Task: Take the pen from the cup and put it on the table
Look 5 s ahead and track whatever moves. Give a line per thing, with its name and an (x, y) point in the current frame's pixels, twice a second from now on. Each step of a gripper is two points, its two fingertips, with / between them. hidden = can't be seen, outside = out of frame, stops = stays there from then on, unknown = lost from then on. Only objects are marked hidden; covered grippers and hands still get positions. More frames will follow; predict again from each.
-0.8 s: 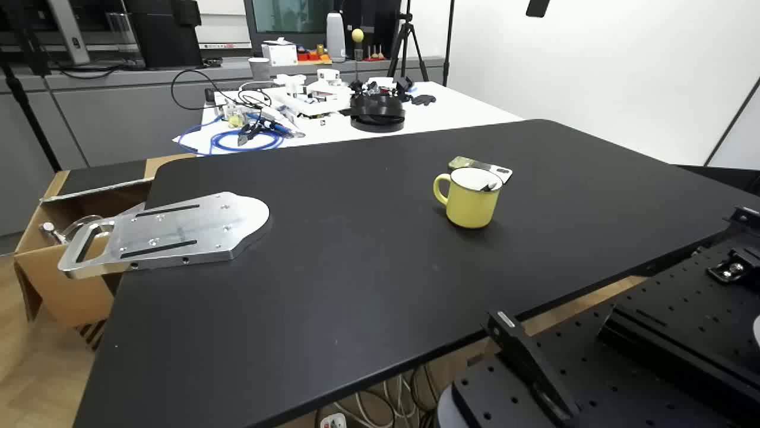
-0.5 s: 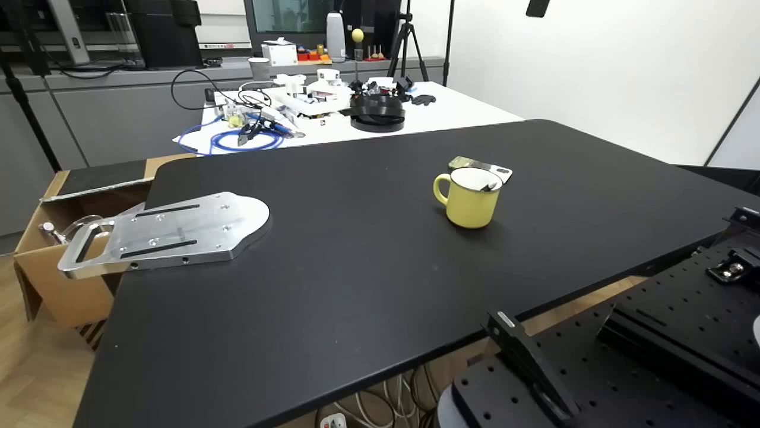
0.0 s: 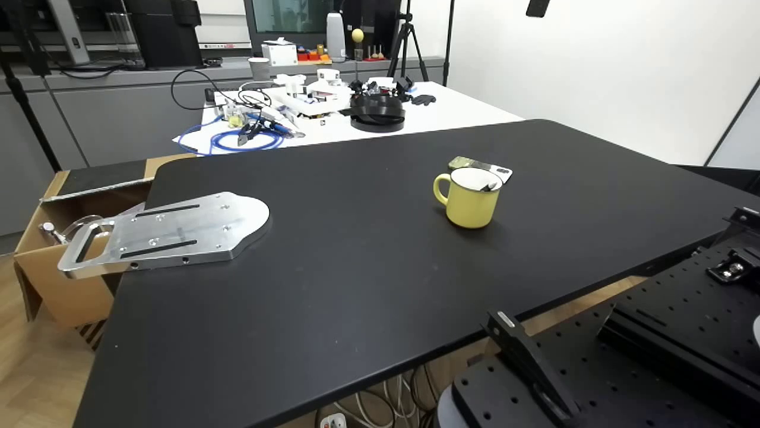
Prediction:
gripper: (533, 13)/outside (533, 13)/outside (519, 19)/(478, 7) (509, 54)/(464, 48) (516, 108)/(472, 106) (525, 140)/(481, 141) (526, 160)/(482, 161) (523, 174)/(479, 176) (515, 183)/(475, 185) (499, 192)/(481, 193) (487, 190)/(482, 190)

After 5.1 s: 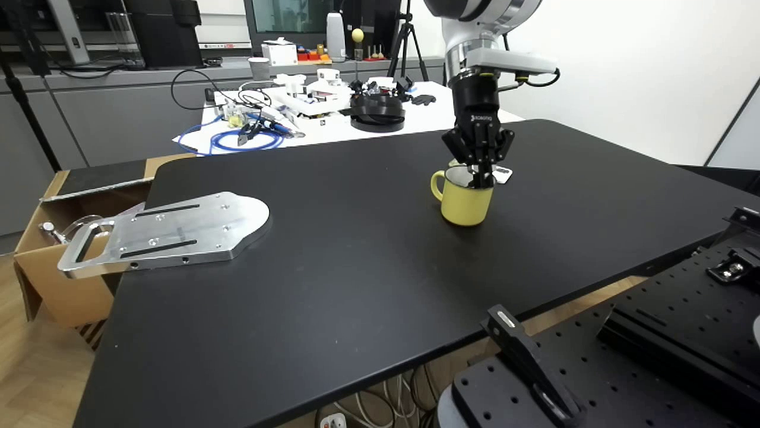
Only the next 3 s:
black and white pen: (469, 190) (459, 144) (432, 111) (386, 126) (388, 167) (391, 198) (385, 206)
gripper: (486, 187)/(480, 187) (480, 140)/(474, 140) (459, 103)/(453, 101) (403, 138)/(398, 137) (399, 187)/(394, 188) (412, 202)/(404, 204) (411, 186)/(383, 194)

